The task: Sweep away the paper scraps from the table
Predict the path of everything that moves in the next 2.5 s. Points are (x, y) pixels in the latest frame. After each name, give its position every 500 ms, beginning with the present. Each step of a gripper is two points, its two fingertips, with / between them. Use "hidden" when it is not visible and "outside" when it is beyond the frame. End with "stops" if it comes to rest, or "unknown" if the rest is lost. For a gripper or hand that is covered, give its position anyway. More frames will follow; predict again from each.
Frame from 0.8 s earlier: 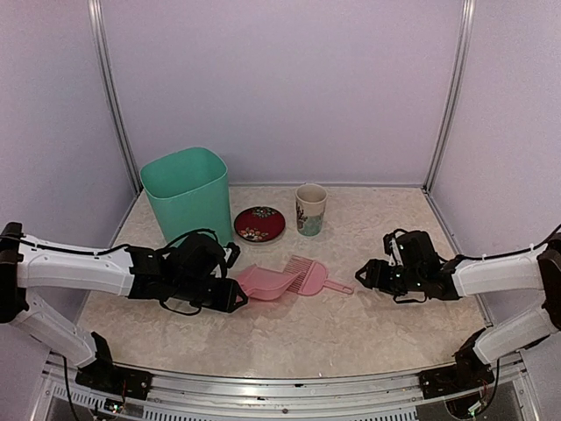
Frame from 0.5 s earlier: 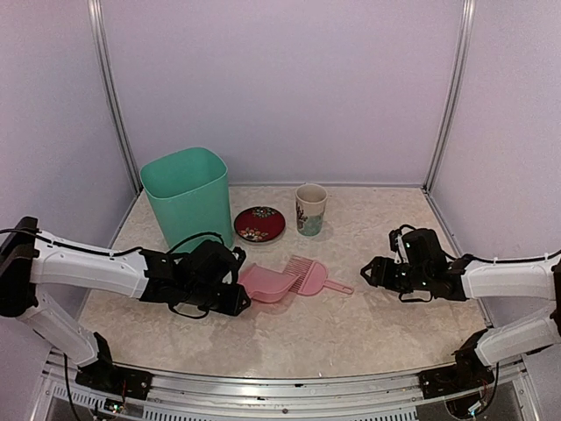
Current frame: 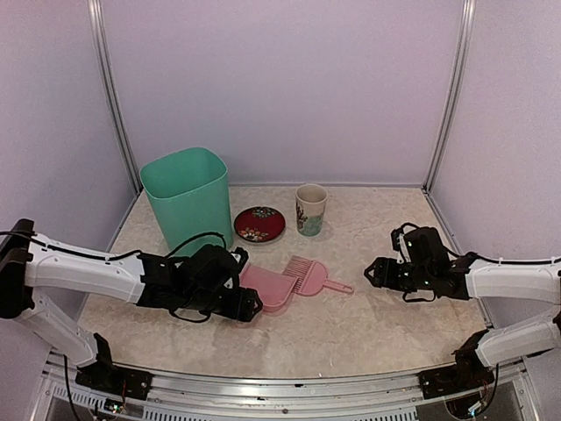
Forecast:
robot's left gripper: (234, 299)/(261, 306) (204, 272)/(237, 274) (152, 266)/(181, 250) (111, 252)/(141, 235) (108, 235)/(138, 225) (116, 226)/(145, 221)
robot's right gripper: (366, 272)/(386, 276) (369, 255)/(400, 258) (381, 236)/(415, 230) (395, 231)/(428, 224) (412, 232)/(442, 227) (413, 230)/(443, 225)

